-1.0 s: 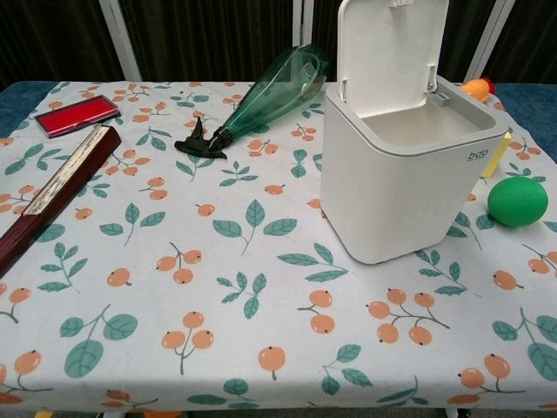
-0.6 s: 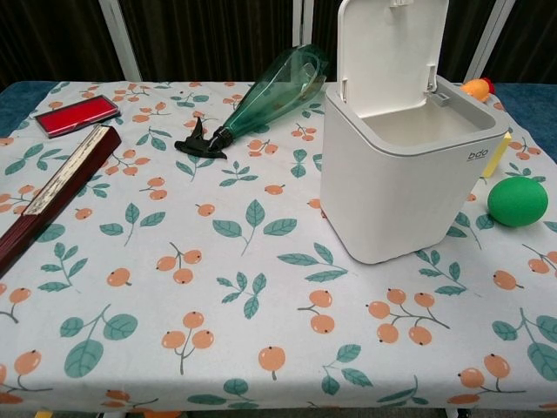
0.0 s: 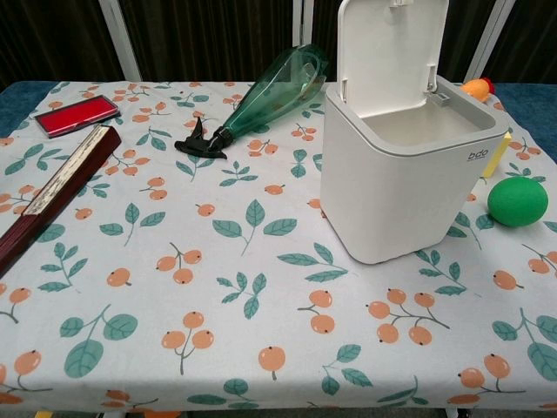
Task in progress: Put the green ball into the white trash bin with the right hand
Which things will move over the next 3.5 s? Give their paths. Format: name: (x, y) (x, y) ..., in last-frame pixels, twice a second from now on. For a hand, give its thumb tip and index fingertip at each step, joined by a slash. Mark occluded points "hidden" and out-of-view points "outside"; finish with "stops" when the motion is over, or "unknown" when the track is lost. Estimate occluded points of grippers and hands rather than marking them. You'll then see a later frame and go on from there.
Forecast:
green ball: (518, 201) (518, 201) (518, 201) (518, 201) (524, 198) (555, 85) (502, 39) hidden
robot hand: outside (555, 222)/(510, 145) (540, 235)/(492, 159) (530, 232)/(485, 181) (532, 224)/(495, 183) outside (507, 83)/(461, 19) (466, 125)/(398, 13)

